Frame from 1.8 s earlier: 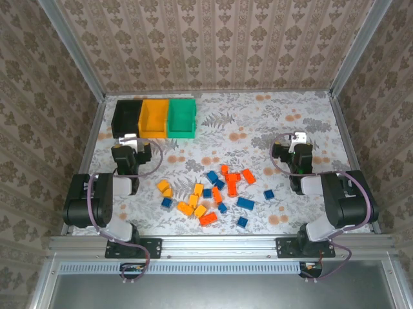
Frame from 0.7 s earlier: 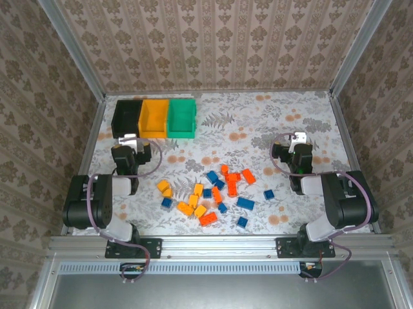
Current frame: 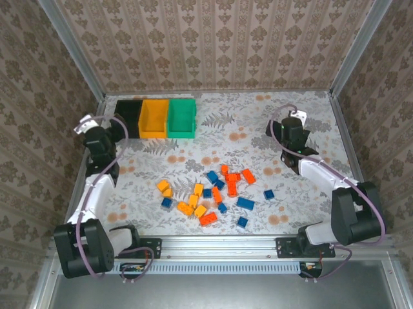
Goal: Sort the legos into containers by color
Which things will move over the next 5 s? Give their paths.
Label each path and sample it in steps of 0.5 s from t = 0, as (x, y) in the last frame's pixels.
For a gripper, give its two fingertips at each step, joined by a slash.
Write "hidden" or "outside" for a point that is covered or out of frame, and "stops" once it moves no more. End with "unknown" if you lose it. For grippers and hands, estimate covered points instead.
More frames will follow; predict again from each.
black, yellow and green joined bins: (154, 118) (154, 118) (154, 118) (154, 118) (159, 118) (185, 124) (210, 138) (217, 143) stops
robot's left gripper: (96, 132)/(115, 117) (104, 133)/(118, 118) (97, 137)/(107, 119) (102, 135)/(110, 118) (109, 134)/(115, 117) (123, 129)/(136, 115) (151, 136)/(167, 127) (156, 139)/(174, 132) (156, 141)/(174, 133) (166, 150)/(183, 145) (167, 155)/(184, 150)
robot's right gripper: (274, 123)/(297, 130) (257, 123)/(277, 130) (204, 116)/(222, 120) (189, 114)/(202, 118) (197, 119)/(201, 120) (224, 126)/(227, 127) (254, 138)/(257, 139) (257, 143)/(260, 143) (254, 145)/(267, 146) (266, 174)/(282, 177) (262, 193)/(277, 195)

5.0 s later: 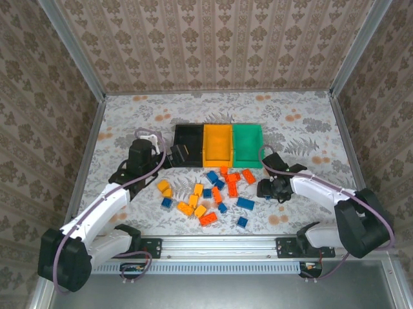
small blue brick: (269, 194) hidden hidden hidden hidden (248, 142) stops
yellow brick: (163, 186) (163, 186) (163, 186) hidden hidden hidden hidden hidden hidden (193, 146) (194, 145)
robot's left gripper: (167, 155)/(184, 149) (167, 156)/(184, 150) (162, 160)/(181, 154) (156, 167)/(175, 160) (153, 180)/(170, 174) (157, 188)/(172, 183) (158, 184)/(167, 181) (169, 152)/(179, 150) (184, 137)/(193, 136) (182, 133)/(199, 131) (173, 161)/(196, 161)
robot's right gripper: (262, 193)/(278, 195) (263, 190)/(270, 190) (245, 142)/(252, 143) (240, 139)/(252, 141) (240, 144)/(254, 146) (244, 152)/(258, 154) (244, 152)/(258, 154) (246, 152)/(260, 154) (251, 152)/(265, 155) (252, 153)/(267, 156) (231, 181)/(245, 180)

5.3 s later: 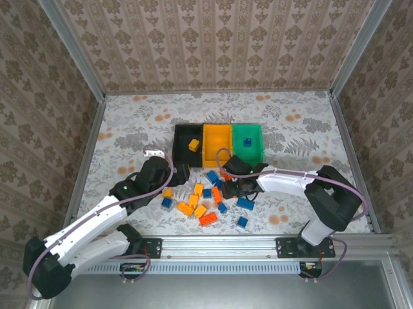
long orange brick: hidden hidden (226, 152) hidden (216, 150) stops
long blue brick: (245, 203) (245, 203) (245, 203) (245, 203) (245, 203) (245, 203) (245, 204) (245, 205) (246, 199) hidden (244, 148)
robot's left gripper: (162, 170)/(184, 168) (158, 170)/(181, 167) (156, 177)/(178, 173) (153, 179)/(175, 175) (153, 180)/(175, 175) (156, 179)/(177, 174) (156, 178)/(178, 174) (156, 180)/(177, 175) stops
robot's right gripper: (227, 193)/(240, 190) (235, 188)/(241, 187) (218, 150)/(225, 149) (212, 145)/(221, 143) (216, 143)/(232, 141) (240, 193)/(256, 191) (235, 200)/(251, 197) (235, 207)/(248, 202) (241, 202)/(247, 199) (245, 146)/(252, 146) (241, 140)/(248, 141)

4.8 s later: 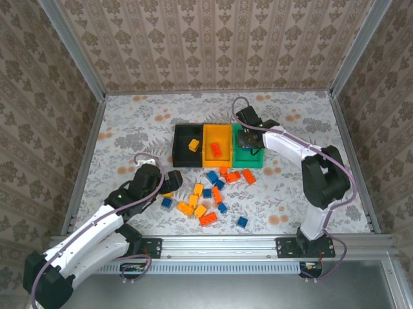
long blue brick: (245, 144) (243, 154) stops
robot's left gripper: (156, 180)/(177, 175) (153, 184)/(175, 178) (152, 193)/(171, 189) (158, 200)/(174, 198) (162, 203)/(171, 202) (179, 179)/(190, 179) (160, 202)/(175, 203) (163, 209)/(176, 209) (169, 205)/(175, 205) (218, 151)/(224, 152) (243, 133)/(250, 135)
robot's right gripper: (243, 141)/(250, 142) (238, 138)/(250, 139) (237, 139)/(251, 140) (239, 141)/(252, 143) (240, 139)/(254, 141) (250, 143)/(264, 146) (251, 148)/(265, 151) (251, 147)/(265, 150) (251, 146)/(265, 150) (258, 154)/(272, 158) (263, 157)/(277, 161)

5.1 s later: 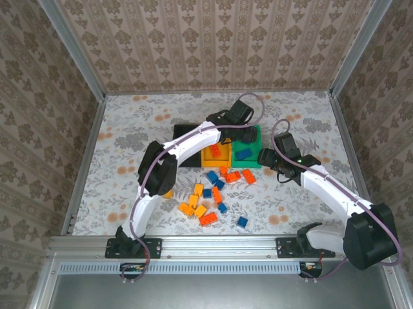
long orange brick: (217, 194) (217, 194) (217, 194) hidden hidden hidden hidden (214, 150) stops
robot's left gripper: (242, 134)/(253, 136) (229, 131)/(250, 132) (177, 162)/(199, 162) (160, 176)/(183, 173) (159, 178)/(181, 175) (159, 181)/(182, 179) (162, 185)/(184, 183) (177, 186)/(197, 189) (188, 186)/(201, 190) (190, 185)/(197, 187) (176, 142)/(183, 142)
robot's right gripper: (263, 157)/(277, 161) (257, 161)/(271, 165) (218, 200)/(232, 195) (217, 198)/(224, 195) (216, 188)/(221, 187) (213, 147)/(218, 146) (206, 144)/(219, 143) (218, 148)/(232, 148) (225, 152)/(239, 152) (227, 150)/(242, 150) (234, 155)/(248, 155)

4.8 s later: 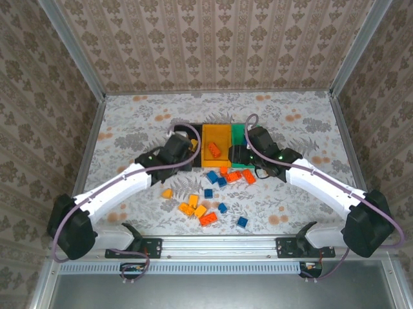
rounded yellow brick: (167, 194) (167, 194) (167, 194) (167, 194) hidden hidden hidden hidden (194, 157) hidden (194, 157)
robot's left gripper: (181, 158)/(188, 158) (180, 137)/(188, 136) (182, 139)/(202, 139) (157, 178)/(178, 175) (159, 192)/(174, 189) (166, 194)/(174, 193) (179, 151)/(187, 150) (183, 141)/(192, 140) (183, 132)/(204, 130) (180, 163)/(202, 163) (175, 169)/(197, 168)
robot's right gripper: (232, 152)/(246, 153) (238, 154)/(252, 155) (240, 153)/(255, 155) (241, 158)/(256, 159) (240, 158)/(255, 160) (240, 158)/(256, 159) (242, 157)/(257, 159) (244, 156)/(259, 158) (242, 162)/(257, 163) (236, 212)/(251, 207) (237, 225)/(249, 219)

